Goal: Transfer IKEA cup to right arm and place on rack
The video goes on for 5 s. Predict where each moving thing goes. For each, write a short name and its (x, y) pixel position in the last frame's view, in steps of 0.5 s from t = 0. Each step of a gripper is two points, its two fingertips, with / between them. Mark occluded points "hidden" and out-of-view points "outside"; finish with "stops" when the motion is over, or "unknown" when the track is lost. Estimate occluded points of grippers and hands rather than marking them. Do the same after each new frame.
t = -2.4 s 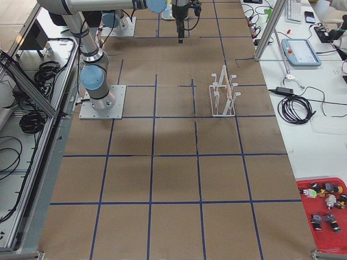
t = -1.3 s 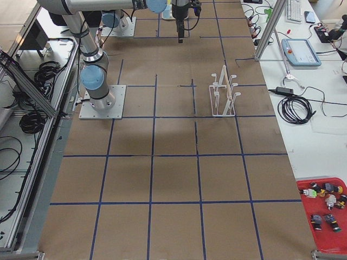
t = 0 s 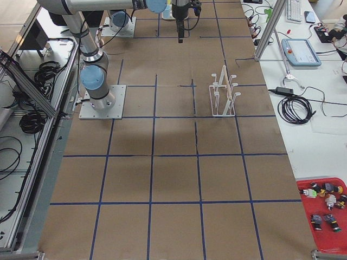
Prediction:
robot's left gripper: outside outside outside/(187, 4) (185, 7)/(185, 13) (183, 9)/(183, 15) (183, 10)/(183, 15) (184, 11)/(184, 12) (187, 1)/(187, 1) outside outside outside
robot's right gripper: (179, 33)/(181, 43) (179, 33)/(181, 43) (179, 33)/(181, 43) (179, 33)/(181, 43) (179, 33)/(181, 43) (179, 33)/(181, 43) (180, 34)/(181, 44) (181, 33)/(182, 43) (193, 25)/(195, 35) (207, 17)/(205, 30) (215, 11)/(209, 28)

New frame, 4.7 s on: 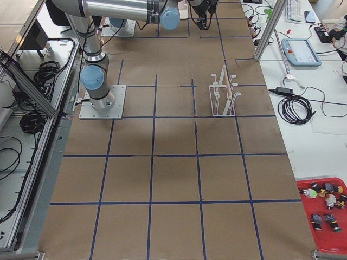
white cup: hidden hidden (212, 6) (210, 9) (207, 14) (204, 19) stops
robot's left gripper: outside outside (209, 3)/(209, 3) (202, 12)/(202, 12) (200, 15)/(199, 15) (199, 19)/(199, 19) stops
robot's right gripper: (212, 14)/(207, 29) (216, 10)/(209, 26) (214, 7)/(207, 22) (207, 6)/(200, 20) (205, 12)/(198, 25) (209, 17)/(201, 29) (209, 21)/(202, 32) (208, 21)/(201, 32) (209, 20)/(202, 31) stops

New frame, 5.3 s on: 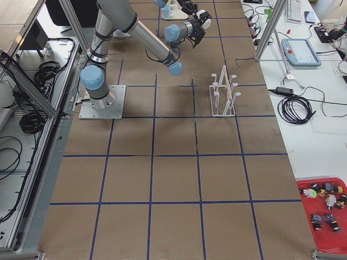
white cup: (203, 19) (204, 19) (204, 19) (204, 19) (204, 18) (205, 18) (205, 17) (209, 18) (218, 22) (226, 27) (232, 39)
robot's left gripper: (199, 19)/(199, 19) (199, 19)/(199, 19) (199, 19)/(199, 19) (199, 18)/(199, 19) (199, 18)/(199, 19) (201, 17)/(199, 18) (204, 14)/(197, 15) (206, 5)/(198, 7) outside outside outside
robot's right gripper: (211, 17)/(204, 29) (211, 17)/(204, 29) (211, 18)/(205, 28) (212, 17)/(205, 27) (211, 17)/(205, 25) (211, 16)/(206, 24) (211, 16)/(206, 24) (216, 15)/(210, 24) (225, 16)/(222, 26) (231, 22)/(233, 34) (238, 34)/(242, 44)

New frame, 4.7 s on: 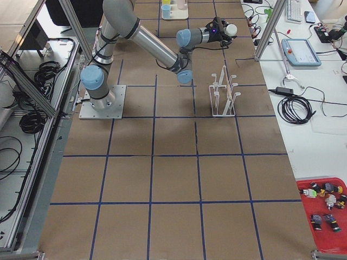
white cup: (229, 31) (235, 47) (239, 59) (239, 64) (239, 68) (237, 73) (236, 78) (234, 81) stops
robot's left gripper: outside outside outside outside outside outside outside outside/(165, 2) (166, 4)/(166, 9) (166, 8)/(166, 14) (166, 9)/(166, 14)
robot's right gripper: (233, 27)/(237, 37) (241, 42)/(245, 52) (244, 54)/(248, 63) (245, 61)/(248, 70) (244, 63)/(247, 72) (242, 65)/(245, 74) (241, 66)/(244, 75) (240, 63)/(244, 76) (242, 58)/(248, 71) (241, 43)/(248, 56) (235, 29)/(241, 43)

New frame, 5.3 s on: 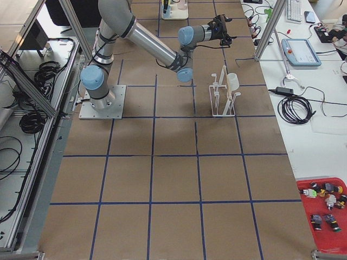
light blue cup: (166, 11) (168, 5) (169, 1) hidden hidden hidden (217, 1) (217, 6) (216, 11) (216, 15) (215, 19)
robot's left gripper: (166, 11)/(166, 14) (167, 9)/(167, 9) outside outside outside outside outside (212, 7)/(212, 7) (212, 16)/(212, 16) (211, 20)/(211, 20) (211, 20)/(210, 20)
robot's right gripper: (232, 21)/(236, 37) (231, 17)/(233, 34) (233, 17)/(229, 34) (232, 16)/(227, 31) (230, 13)/(225, 28) (228, 17)/(222, 31) (227, 18)/(221, 32) (225, 18)/(220, 32) (223, 18)/(217, 32) (222, 19)/(216, 32) (222, 21)/(215, 33)

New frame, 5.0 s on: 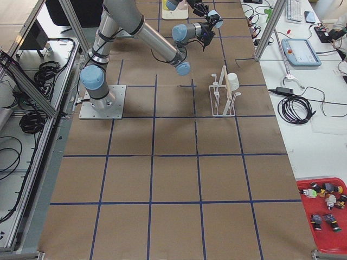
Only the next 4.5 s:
robot's right gripper: (222, 21)/(215, 33) (223, 20)/(216, 32) (223, 18)/(217, 31) (224, 16)/(218, 29) (224, 16)/(218, 29) (224, 17)/(217, 29) (222, 15)/(215, 27) stops

